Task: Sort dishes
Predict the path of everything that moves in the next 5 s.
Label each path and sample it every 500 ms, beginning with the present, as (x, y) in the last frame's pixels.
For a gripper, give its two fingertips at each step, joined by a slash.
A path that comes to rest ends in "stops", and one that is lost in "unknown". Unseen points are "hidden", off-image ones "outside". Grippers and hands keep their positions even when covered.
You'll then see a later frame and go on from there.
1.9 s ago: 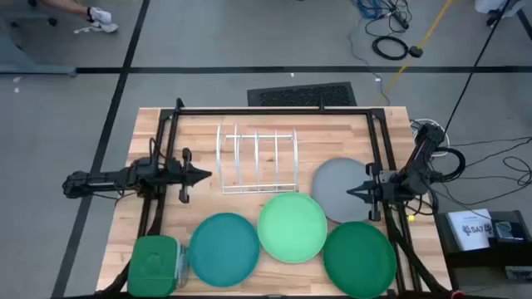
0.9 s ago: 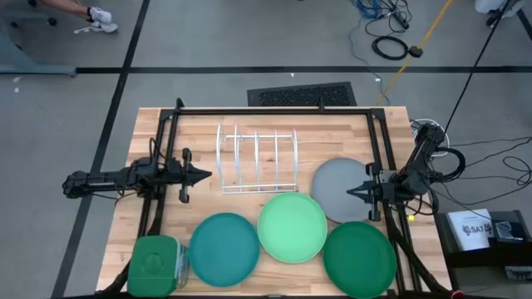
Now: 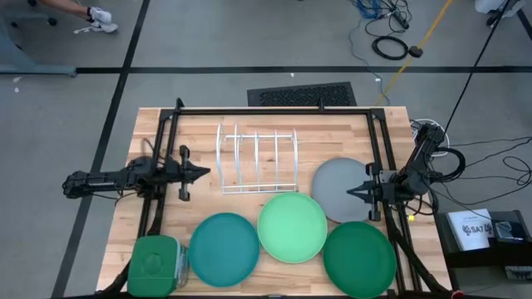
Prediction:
robot's left gripper: (210, 171)/(210, 171) (157, 143)/(157, 143) (190, 136)/(190, 136) (230, 172)/(227, 180) (217, 200)/(213, 210) (216, 207)/(214, 216) (219, 208)/(218, 218) (221, 210)/(220, 220) (221, 212)/(221, 221) (222, 217)/(222, 219) (220, 216)/(220, 217)
robot's right gripper: (347, 192)/(347, 192) (347, 192)/(347, 192) (348, 192)/(348, 192) (364, 170)/(364, 170) (377, 150)/(377, 150) (381, 144)/(381, 144) (379, 147)/(379, 147) stops

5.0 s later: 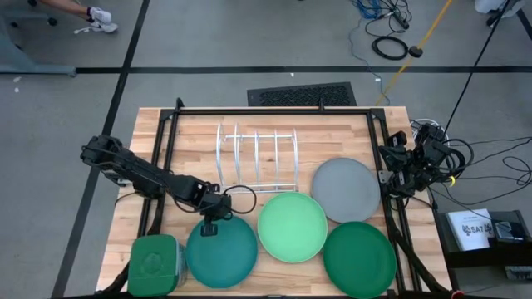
teal plate: (221, 251) (219, 238) (225, 223) (244, 196) (263, 170) (274, 161) (284, 153) (287, 146) stops
robot's left gripper: (220, 216)/(220, 217) (218, 204)/(218, 204) (221, 186)/(221, 186) (232, 164)/(232, 165) (237, 135)/(237, 135) (249, 136)/(250, 136) (262, 127)/(262, 128) (278, 112)/(278, 113) (276, 113)/(276, 113) (285, 105)/(285, 105) (289, 108)/(289, 108)

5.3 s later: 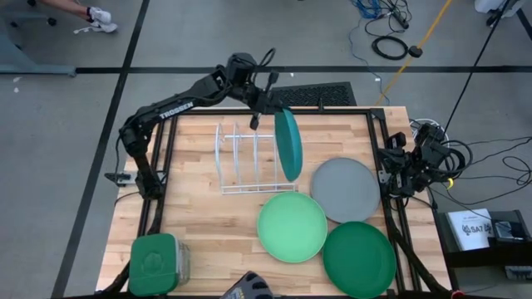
robot's left gripper: (289, 111)/(289, 111) (290, 114)/(289, 115) (290, 112)/(290, 114) (292, 109)/(289, 115) (294, 114)/(292, 121) (298, 136)/(294, 142) (277, 201)/(272, 206) (263, 226)/(258, 230) (264, 236)/(259, 239) (265, 234)/(260, 237) (264, 239)/(259, 242)

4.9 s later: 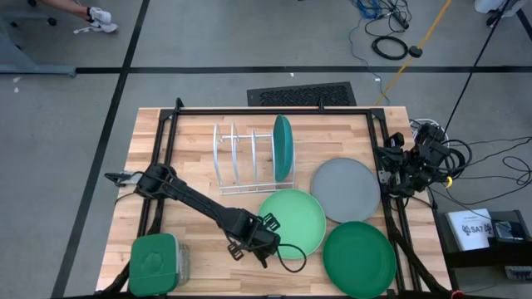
light green plate: (292, 223) (292, 223) (293, 220) (293, 214) (294, 176) (269, 124) (260, 131) (261, 138) (266, 146) stops
robot's left gripper: (263, 238)/(258, 242) (265, 239)/(260, 242) (268, 236)/(267, 236) (266, 241)/(266, 242) (264, 212)/(264, 212) (266, 166)/(266, 166) (262, 158)/(262, 158) (268, 162)/(268, 162) (275, 165)/(275, 165) (276, 168)/(276, 168) (275, 169)/(275, 169)

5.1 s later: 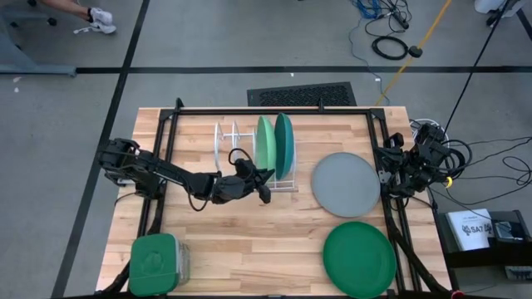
robot's left gripper: (274, 170)/(274, 170) (273, 169)/(275, 171) (272, 171)/(277, 176) (264, 166)/(269, 173) (272, 184)/(273, 194) (298, 230)/(294, 239) (314, 240)/(307, 244) (324, 258)/(317, 260) (325, 257)/(317, 260) (329, 236)/(323, 240) (297, 218)/(290, 224)
robot's right gripper: (374, 149)/(374, 149) (374, 149)/(374, 149) (374, 149)/(374, 149) (374, 149)/(374, 149) (374, 149)/(374, 149) (375, 148)/(375, 148) (375, 148)/(375, 148) (375, 148)/(375, 148) (375, 148)/(375, 148) (362, 170)/(362, 170) (328, 215)/(328, 215)

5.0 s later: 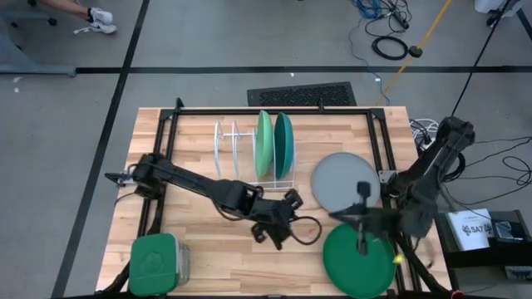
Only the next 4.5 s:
dark green plate: (359, 259) (359, 259) (359, 259) (359, 260) (351, 267) (309, 227) (272, 176) (262, 161) (259, 159) (258, 158)
robot's left gripper: (297, 218)/(290, 224) (282, 211)/(275, 218) (276, 214)/(269, 221) (271, 223)/(264, 230) (267, 213)/(261, 221) (250, 174)/(249, 185) (227, 152)/(230, 164) (233, 162)/(236, 174) (243, 157)/(246, 168) (241, 156)/(244, 167)
robot's right gripper: (328, 215)/(328, 215) (334, 239)/(334, 235) (336, 242)/(333, 231) (332, 242)/(328, 235) (328, 241)/(327, 241) (308, 207)/(308, 207) (301, 156)/(302, 156) (299, 149)/(299, 149) stops

